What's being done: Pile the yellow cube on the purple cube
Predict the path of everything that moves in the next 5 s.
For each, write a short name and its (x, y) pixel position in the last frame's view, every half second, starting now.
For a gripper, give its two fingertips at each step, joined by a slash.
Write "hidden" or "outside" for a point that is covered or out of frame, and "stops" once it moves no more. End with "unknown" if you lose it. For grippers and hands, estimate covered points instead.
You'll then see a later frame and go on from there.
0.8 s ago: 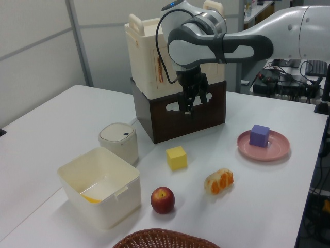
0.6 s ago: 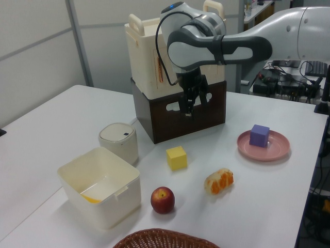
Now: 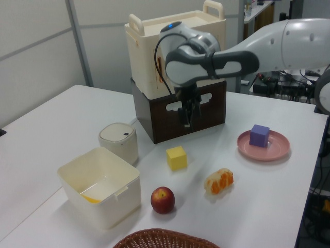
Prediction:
yellow cube: (176, 158) (176, 158) (176, 158) (178, 159) (189, 146) (213, 128) (246, 113) (264, 113) (263, 117) (257, 122) (258, 125)
gripper: (198, 116)/(190, 130) (191, 131)/(188, 145) (180, 141)/(180, 156) (177, 150)/(177, 161) (181, 142)/(181, 151) (211, 119)/(210, 127) (249, 105)/(247, 111) (267, 107)/(265, 113) (262, 110)/(261, 115) (257, 110)/(256, 118) (254, 106)/(252, 117)

